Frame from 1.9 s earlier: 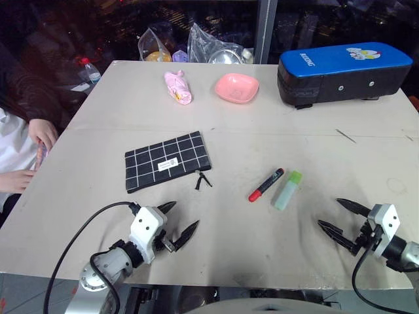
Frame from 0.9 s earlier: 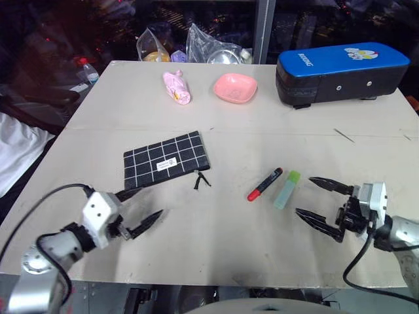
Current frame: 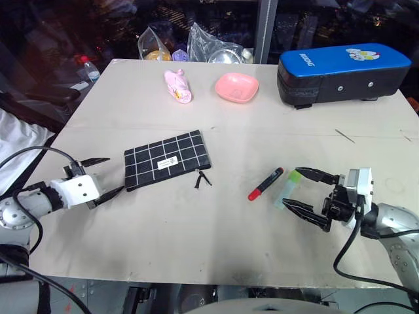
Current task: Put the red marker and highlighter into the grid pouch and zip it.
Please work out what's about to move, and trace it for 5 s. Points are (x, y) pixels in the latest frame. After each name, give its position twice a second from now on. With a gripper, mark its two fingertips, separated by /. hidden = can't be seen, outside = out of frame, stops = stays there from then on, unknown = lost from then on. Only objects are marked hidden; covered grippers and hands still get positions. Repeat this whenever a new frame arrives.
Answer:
black grid pouch: (168, 160) (179, 155) (189, 152) (196, 154) (202, 156) (205, 154) (205, 150) (201, 142) (226, 133) (239, 141) (243, 145)
left gripper: (111, 158)/(125, 186) (147, 150)/(158, 176) (173, 147)/(181, 173) (188, 151)/(193, 178) (199, 153)/(201, 180) (199, 152)/(202, 169) (197, 153)/(200, 157) (194, 147)/(197, 150) (212, 143)/(215, 146) (220, 150)/(223, 154) (223, 153)/(226, 156)
right gripper: (295, 168)/(282, 200) (299, 170)/(285, 200) (300, 170)/(286, 200) (300, 169)/(285, 198) (299, 167)/(284, 196) (299, 168)/(284, 197) (300, 169)/(284, 197) (298, 168)/(282, 196) (297, 160)/(280, 187) (298, 135)/(276, 153) (284, 121)/(267, 132)

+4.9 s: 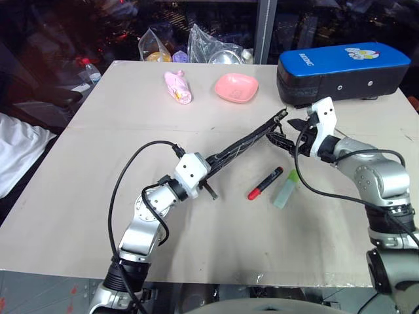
left gripper: (223, 153)/(226, 156) (223, 154)/(226, 157) (223, 150)/(225, 153) (225, 150)/(227, 154) (228, 154)/(230, 157) (231, 156)/(233, 160) (232, 155)/(234, 159) (232, 153)/(234, 156) (230, 151)/(232, 155) (230, 152)/(232, 155) (233, 155)/(235, 158)
right gripper: (287, 120)/(266, 133) (273, 122)/(271, 126) (265, 127)/(263, 130) (258, 131)/(257, 134) (253, 135)/(252, 139) (248, 140)/(247, 143) (240, 152)/(240, 155) (250, 148)/(246, 167) (275, 161)/(270, 176) (280, 143)/(278, 147) (259, 137)/(257, 141)

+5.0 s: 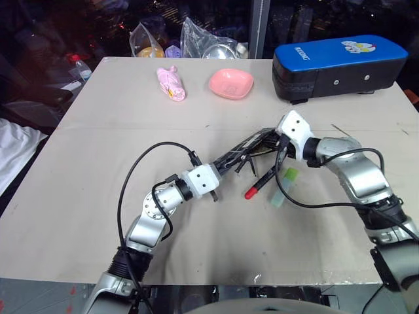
black grid pouch: (249, 147) (247, 145) (245, 141) (243, 140) (241, 141) (239, 141) (243, 140) (248, 140) (250, 139) (253, 139) (254, 138)
green highlighter: (284, 187) (283, 187) (283, 187) (283, 186) (283, 186) (283, 187) (286, 188) (288, 134) (282, 124) (265, 134) (260, 135)
left gripper: (233, 155)/(235, 158) (234, 156)/(236, 159) (228, 152)/(230, 155) (224, 150)/(226, 154) (222, 153)/(223, 156) (220, 155)/(222, 158) (222, 151)/(224, 155) (227, 150)/(229, 153) (230, 148)/(232, 152) stops
right gripper: (259, 137)/(257, 141) (257, 126)/(251, 157) (279, 154)/(278, 187) (290, 167)/(294, 200) (282, 164)/(293, 192) (287, 172)/(295, 187) (298, 176)/(302, 190) (304, 127)/(303, 140) (297, 111)/(298, 124) (278, 117)/(282, 130) (281, 101)/(276, 132)

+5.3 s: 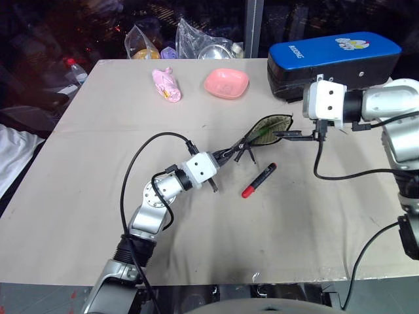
black grid pouch: (254, 137) (253, 137) (251, 136) (252, 136) (255, 137) (257, 137) (263, 138) (267, 141) stops
red and black marker: (259, 181) (260, 181) (261, 181) (259, 169) (259, 155) (258, 141) (260, 143) (264, 144) stops
left gripper: (233, 148)/(235, 151) (230, 147)/(232, 150) (228, 147)/(230, 150) (230, 148)/(232, 151) (232, 148)/(234, 151) (235, 148)/(237, 151) (238, 148)/(240, 151) (241, 148)/(243, 152) stops
right gripper: (283, 92)/(272, 133) (269, 166)/(274, 198) (266, 168)/(268, 187) (268, 161)/(269, 171) (269, 145)/(270, 155) (270, 130)/(271, 140) (268, 131)/(262, 158) (270, 145)/(256, 167) (263, 130)/(241, 151) (264, 134)/(243, 150) (255, 142)/(248, 149)

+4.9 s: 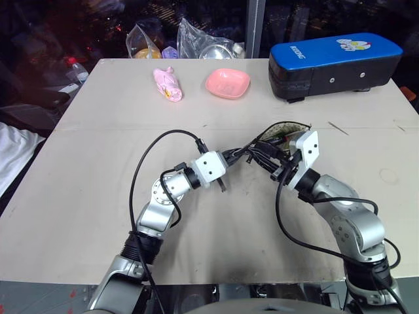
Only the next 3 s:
black grid pouch: (268, 142) (268, 142) (268, 142) (269, 141) (270, 141) (266, 141) (260, 137)
left gripper: (242, 148)/(244, 152) (242, 148)/(244, 152) (242, 148)/(244, 152) (242, 148)/(244, 152) (243, 148)/(245, 152) (241, 147)/(243, 151) (236, 142)/(238, 147)
right gripper: (255, 141)/(247, 148) (254, 145)/(249, 150) (255, 144)/(251, 149) (258, 141)/(256, 144) (280, 126)/(277, 128) (321, 116)/(313, 120) (333, 126)/(307, 133)

